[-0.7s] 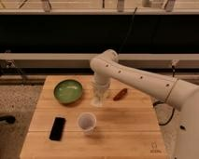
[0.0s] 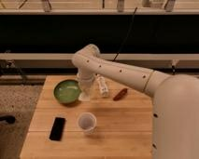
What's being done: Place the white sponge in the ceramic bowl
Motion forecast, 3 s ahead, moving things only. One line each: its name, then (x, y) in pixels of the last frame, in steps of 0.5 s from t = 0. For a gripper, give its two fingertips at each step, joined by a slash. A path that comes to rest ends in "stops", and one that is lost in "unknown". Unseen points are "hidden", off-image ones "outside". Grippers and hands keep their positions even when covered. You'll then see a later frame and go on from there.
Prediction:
white sponge: (85, 97) (79, 95) (77, 93) (75, 92) (73, 91) stops
robot's right gripper: (86, 94)/(85, 93) (79, 92)/(78, 91) (77, 90)/(76, 90) (75, 89)/(74, 88) (74, 88)/(73, 88) (74, 88)/(71, 87) (76, 89)/(68, 86)

